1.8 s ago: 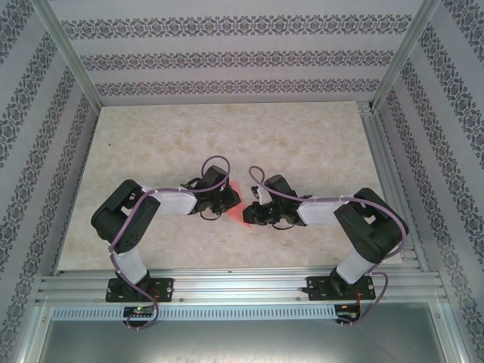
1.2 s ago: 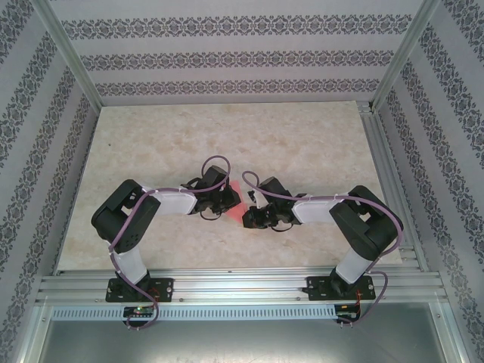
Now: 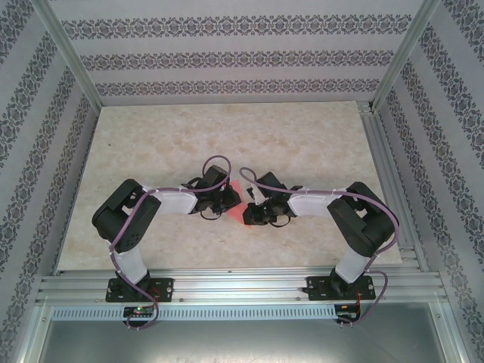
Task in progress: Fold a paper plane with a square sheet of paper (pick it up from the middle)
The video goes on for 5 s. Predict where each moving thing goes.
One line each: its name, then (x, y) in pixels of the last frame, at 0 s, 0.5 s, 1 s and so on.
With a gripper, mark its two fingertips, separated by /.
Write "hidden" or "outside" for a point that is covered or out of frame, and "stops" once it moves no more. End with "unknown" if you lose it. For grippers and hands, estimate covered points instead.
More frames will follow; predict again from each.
robot's left gripper: (236, 204)/(239, 203) (236, 204)/(239, 203) (237, 204)/(239, 203) (237, 205)/(239, 203) (237, 205)/(239, 203) (236, 204)/(239, 202) (237, 204)/(240, 202) (237, 202)/(239, 200) (234, 193)/(236, 192) (228, 185)/(231, 184) (224, 179)/(227, 177)
robot's right gripper: (244, 223)/(246, 223) (243, 218)/(244, 218) (245, 224)/(246, 224) (247, 228)/(249, 228) (239, 214)/(241, 214) (238, 217)/(239, 217) stops

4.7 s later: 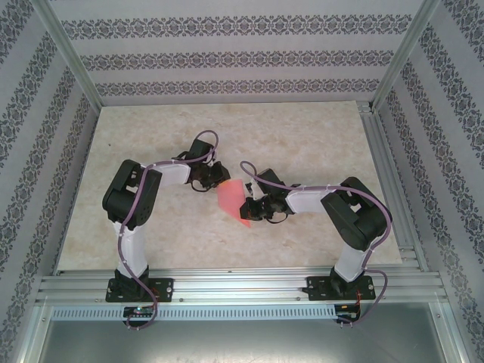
robot's left gripper: (225, 181)/(228, 179) (216, 170)/(219, 167) (239, 187)/(241, 185) (239, 199)/(241, 198) stops
robot's right gripper: (241, 218)/(241, 218) (241, 218)/(241, 218) (241, 217)/(241, 217) (241, 217)/(241, 217) (243, 214)/(243, 214) (240, 209)/(240, 209) (244, 213)/(244, 213) (240, 213)/(240, 213) (242, 219)/(242, 219) (247, 225)/(247, 225) (253, 229)/(254, 229)

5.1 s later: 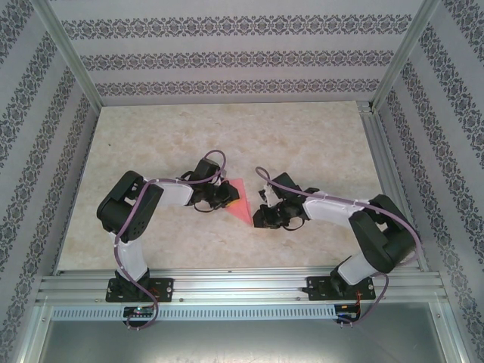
robot's left gripper: (237, 201)/(239, 199) (209, 185)/(216, 179) (195, 201)/(203, 194) (204, 206)/(213, 196) (207, 206)/(217, 197) (200, 201)/(210, 193) stops
robot's right gripper: (254, 226)/(257, 226) (239, 209)/(246, 207) (238, 215)/(246, 211) (245, 212)/(251, 210) (245, 207)/(254, 203) (235, 208)/(242, 205) (240, 210)/(247, 206) (242, 209)/(248, 206) (246, 207)/(247, 206) (250, 199)/(251, 199) (245, 203)/(247, 203)

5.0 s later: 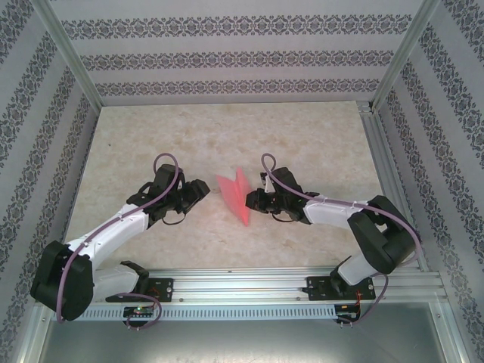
pink folded paper: (235, 195) (234, 200) (234, 202) (245, 200) (255, 198) (253, 199) (249, 200) (250, 198) stops
robot's left gripper: (198, 201)/(208, 191) (208, 202)/(218, 192) (225, 208)/(237, 199) (244, 193)/(250, 190) (259, 195)/(267, 193) (257, 195)/(264, 194) (246, 196)/(255, 194) (248, 205)/(252, 203) (249, 205)/(252, 204) (248, 206)/(252, 204) (248, 206)/(257, 200)
robot's right gripper: (245, 203)/(246, 203) (250, 206)/(253, 208) (250, 204)/(252, 205) (258, 206)/(261, 208) (275, 204)/(280, 206) (262, 209)/(263, 210) (256, 210)/(258, 211) (257, 209)/(260, 210) (261, 203)/(267, 205) (259, 207)/(262, 208) (259, 214)/(259, 214)

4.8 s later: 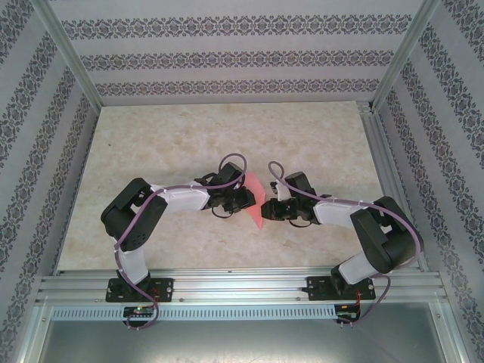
robot's left gripper: (248, 206)/(253, 204) (250, 204)/(261, 195) (252, 203)/(265, 192) (253, 203)/(265, 192) (252, 205)/(264, 194) (253, 203)/(262, 195) (253, 203)/(260, 197) (254, 200)/(257, 198) (257, 194)/(258, 193) stops

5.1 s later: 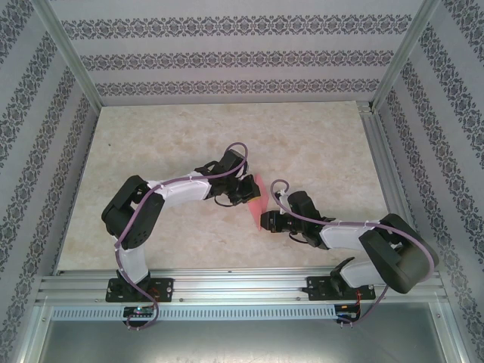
robot's left gripper: (258, 197)/(259, 196) (256, 199)/(262, 195) (254, 202)/(264, 195) (251, 201)/(263, 191) (253, 210)/(265, 200) (254, 214)/(266, 203) (253, 213)/(267, 201) (253, 209)/(266, 200) (255, 207)/(268, 198) (258, 208)/(270, 199) (259, 203)/(273, 194)
robot's right gripper: (259, 220)/(262, 220) (259, 220)/(260, 220) (259, 222)/(259, 222) (261, 222)/(261, 222) (260, 220)/(260, 220) (261, 221)/(261, 221) (261, 218)/(261, 218) (259, 219)/(260, 219) (258, 217)/(262, 216) (259, 218)/(264, 217) (266, 216)/(275, 215)

